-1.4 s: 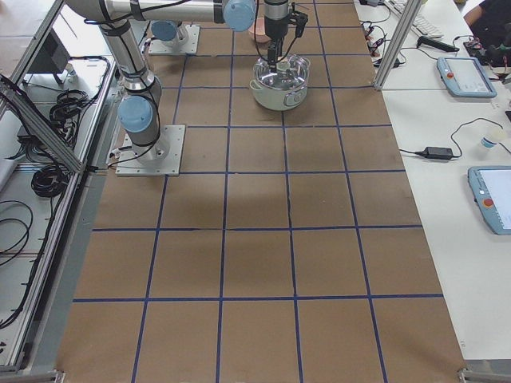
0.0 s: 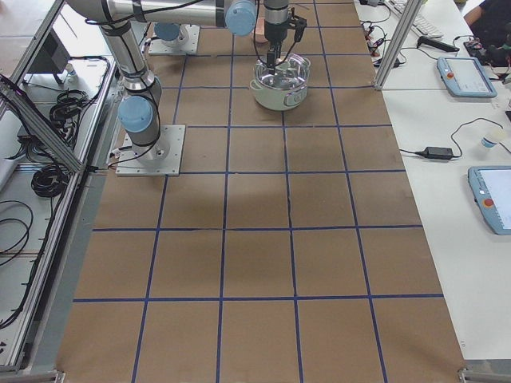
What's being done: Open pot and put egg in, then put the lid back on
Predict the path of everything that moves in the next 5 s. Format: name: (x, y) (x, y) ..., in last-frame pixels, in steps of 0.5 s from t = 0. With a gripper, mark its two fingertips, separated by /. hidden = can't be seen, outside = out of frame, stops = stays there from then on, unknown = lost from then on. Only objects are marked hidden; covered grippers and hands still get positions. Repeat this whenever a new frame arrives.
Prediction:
robot's left gripper: outside (255, 3)/(258, 12) (261, 14)/(264, 23) (262, 21)/(265, 30) (262, 22)/(265, 31) (259, 24)/(265, 33) (257, 25)/(265, 33) (254, 26)/(266, 33) (253, 29)/(264, 36) stops
robot's right gripper: (277, 59)/(272, 74) (278, 57)/(273, 73) (279, 57)/(274, 73) (278, 58)/(274, 74) (279, 58)/(275, 74) (279, 57)/(275, 73) (283, 50)/(280, 65) (287, 46)/(285, 62) (284, 49)/(282, 64) (283, 52)/(283, 67) (283, 57)/(283, 66)

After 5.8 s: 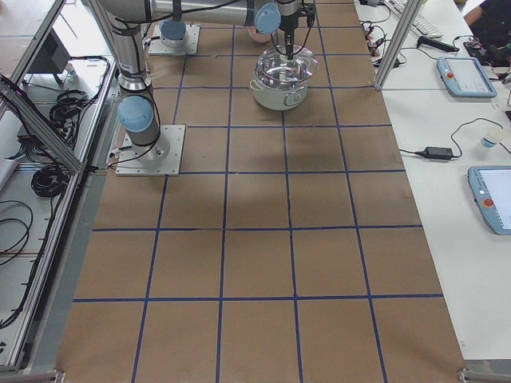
glass pot lid: (287, 64) (287, 72) (287, 78) (286, 81) (286, 83) (285, 85) (284, 86) stops
robot's left gripper: (255, 34)/(261, 38) (259, 30)/(265, 33) (265, 19)/(271, 22) (275, 16)/(279, 20) (280, 30)/(283, 35) (284, 48)/(285, 54) (284, 57)/(284, 63) (282, 63)/(281, 69) (281, 68)/(281, 74) (281, 67)/(280, 74) (284, 52)/(283, 65)
robot's right gripper: (291, 51)/(290, 59) (295, 57)/(295, 66) (291, 64)/(290, 73) (290, 65)/(289, 74) (290, 68)/(289, 77) (289, 70)/(288, 79) (288, 72)/(288, 81) stops

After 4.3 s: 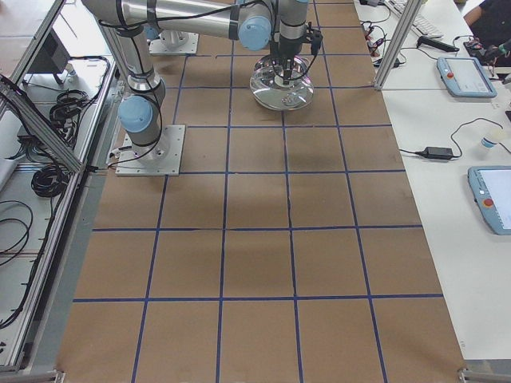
glass pot lid: (283, 89) (283, 89) (283, 89) (283, 89) (283, 88) (283, 88) (283, 87) (283, 86) (283, 73) (283, 61) (281, 60)
robot's left gripper: (281, 69)/(280, 75) (282, 63)/(281, 72) (282, 34)/(283, 46) outside/(274, 4) outside outside outside stops
robot's right gripper: (287, 74)/(286, 83) (287, 74)/(286, 83) (287, 74)/(286, 83) (287, 74)/(286, 83) (287, 73)/(286, 83) (287, 72)/(286, 82) (286, 72)/(286, 81) (286, 72)/(286, 81) (286, 66)/(285, 75) (285, 49)/(285, 58) (285, 47)/(285, 56)

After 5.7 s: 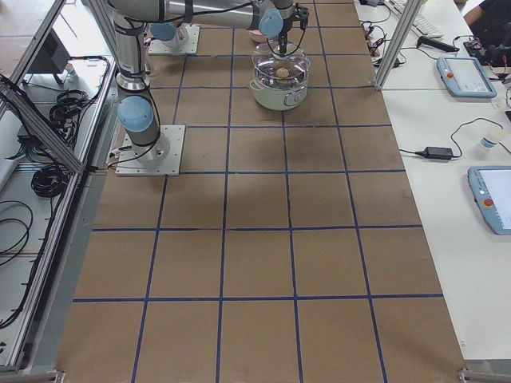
glass pot lid: (279, 59) (282, 63) (284, 67) (284, 69) (285, 68) (284, 67) (283, 68) stops
robot's right gripper: (282, 48)/(282, 56) (282, 52)/(283, 60) (285, 55)/(287, 63) (286, 57)/(287, 66) (286, 56)/(288, 65) (285, 56)/(286, 64) (285, 56)/(286, 65) (283, 58)/(284, 67) (283, 58)/(284, 67) (285, 51)/(287, 67) (297, 49)/(297, 66)

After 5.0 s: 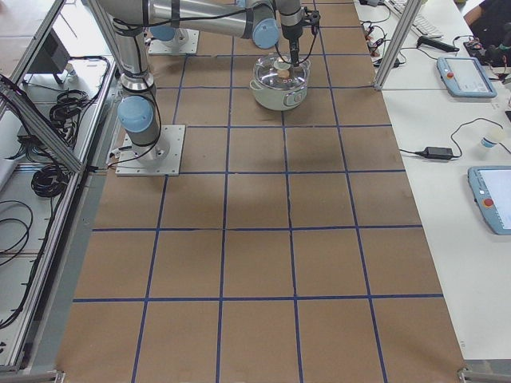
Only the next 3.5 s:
robot's right gripper: (296, 49)/(296, 66) (295, 50)/(293, 67) (293, 53)/(290, 70) (293, 53)/(290, 70) (292, 54)/(289, 71) (292, 54)/(289, 70) (291, 53)/(288, 70) (287, 57)/(284, 73)

